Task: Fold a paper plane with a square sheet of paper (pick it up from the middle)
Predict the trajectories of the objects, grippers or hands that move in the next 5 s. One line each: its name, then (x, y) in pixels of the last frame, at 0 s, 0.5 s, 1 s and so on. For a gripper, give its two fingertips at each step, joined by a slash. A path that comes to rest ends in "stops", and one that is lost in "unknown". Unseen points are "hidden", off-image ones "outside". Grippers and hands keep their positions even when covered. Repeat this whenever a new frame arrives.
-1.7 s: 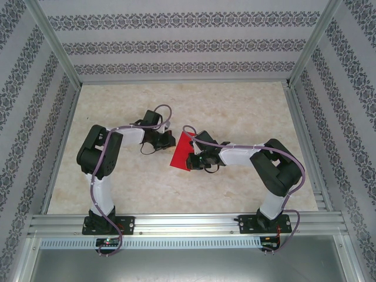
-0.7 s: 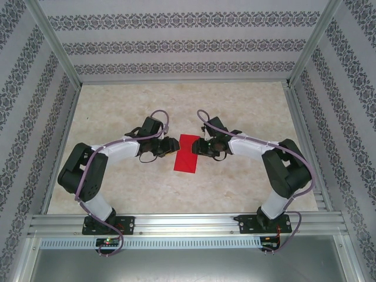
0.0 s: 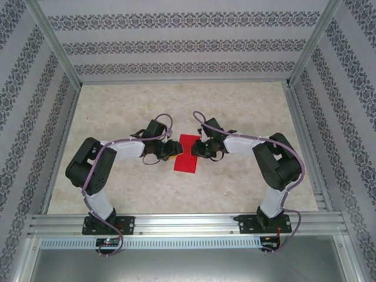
red folded paper: (187, 153) (187, 153) (187, 153) (187, 152) (176, 131) (168, 120) (169, 125) (173, 131) (177, 138) stops
robot's left gripper: (177, 156)/(182, 153) (179, 156)/(185, 153) (183, 156)/(186, 154) (185, 154)/(185, 154) (177, 127)/(177, 127) (170, 125)/(170, 125) (175, 135)/(175, 136) (177, 141)/(185, 145) (165, 130)/(185, 130) (131, 147)/(149, 138) (133, 145)/(150, 135)
robot's right gripper: (192, 154)/(195, 155) (194, 153)/(195, 153) (194, 153)/(195, 154) (199, 139)/(211, 143) (223, 131)/(241, 139) (234, 133)/(251, 144) (237, 137)/(254, 148) (237, 138)/(254, 150) (220, 136)/(234, 143) (165, 135)/(172, 136) (162, 142)/(170, 142)

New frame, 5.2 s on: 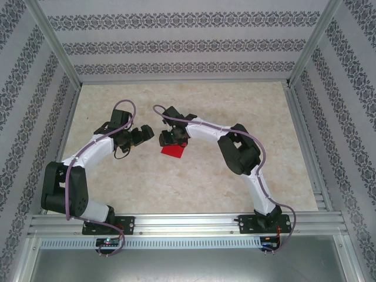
red folded paper: (177, 139) (190, 149) stops
robot's left gripper: (134, 145)/(150, 136) (145, 145)/(159, 137) (185, 145)/(191, 142) (185, 150)/(191, 148) stops
robot's right gripper: (163, 145)/(171, 144) (183, 159)/(192, 156) (199, 154)/(210, 159) (197, 156)/(207, 161) (195, 160)/(204, 165) (196, 164)/(205, 168) (196, 164)/(204, 169) (192, 162)/(200, 166) (190, 155)/(197, 160) (192, 153)/(197, 157) (197, 160)/(199, 162)

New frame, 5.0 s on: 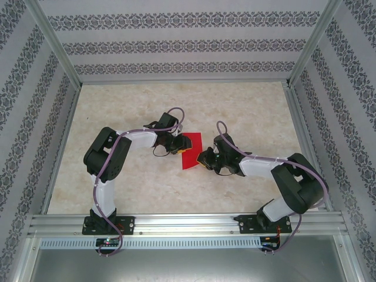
robot's left gripper: (184, 151)/(190, 148) (184, 150)/(189, 148) (183, 146)/(188, 144) (183, 146)/(188, 144) (183, 146)/(188, 144) (183, 146)/(188, 144) (183, 146)/(188, 144) (183, 146)/(188, 144) (183, 146)/(188, 144) (173, 138)/(178, 135) (169, 137)/(175, 134)
robot's right gripper: (197, 160)/(198, 162) (200, 163)/(200, 163) (200, 162)/(200, 162) (191, 156)/(191, 156) (189, 155)/(190, 155) (188, 156)/(188, 156) (189, 156)/(189, 156) (189, 156)/(189, 156) (189, 157)/(189, 157) (185, 154)/(190, 157) (184, 153)/(189, 157)

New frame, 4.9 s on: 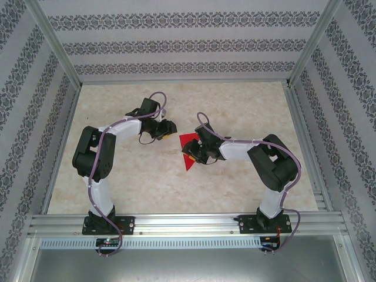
robot's left gripper: (170, 135)/(175, 132) (175, 146)/(177, 145) (184, 153)/(184, 153) stops
robot's right gripper: (184, 153)/(190, 157) (189, 157)/(189, 157) (189, 157)/(189, 157) (189, 157)/(189, 157) (191, 153)/(191, 153) (193, 153)/(193, 153) (195, 157)/(195, 157) (197, 153)/(197, 153) (203, 149)/(203, 149) (199, 146)/(199, 146) (197, 149)/(197, 149)

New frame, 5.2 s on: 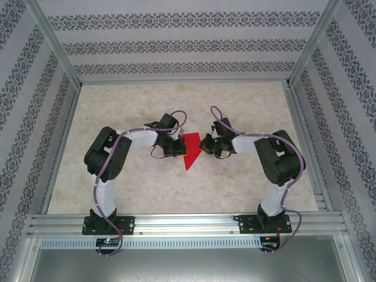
robot's right gripper: (200, 148)/(200, 148) (195, 147)/(195, 147) (186, 166)/(186, 166) (184, 167)/(184, 167) (188, 159)/(188, 159) (189, 164)/(190, 164) (189, 164)/(189, 164) (188, 164)/(189, 164) (186, 165)/(186, 165) (183, 166)/(184, 167) (190, 155)/(191, 155)

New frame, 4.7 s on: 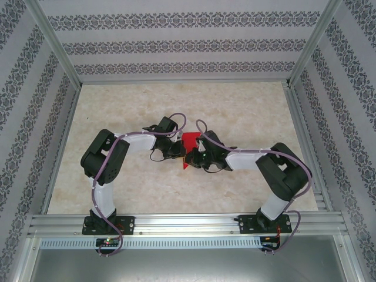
robot's left gripper: (184, 156)/(184, 156) (183, 156)/(184, 156) (184, 158)/(185, 157) (185, 165)/(186, 165) (183, 167)/(183, 167) (183, 164)/(183, 164) (185, 163)/(185, 163) (184, 163)/(184, 163) (183, 164)/(183, 164) (183, 164)/(183, 164) (185, 153)/(187, 153)
robot's right gripper: (185, 162)/(185, 162) (190, 155)/(191, 156) (191, 157)/(191, 157) (190, 156)/(191, 157) (190, 157)/(191, 157) (190, 157)/(191, 157) (190, 156)/(190, 156) (188, 157)/(188, 157) (193, 155)/(193, 155) (205, 144)/(205, 144) (204, 141)/(209, 144)

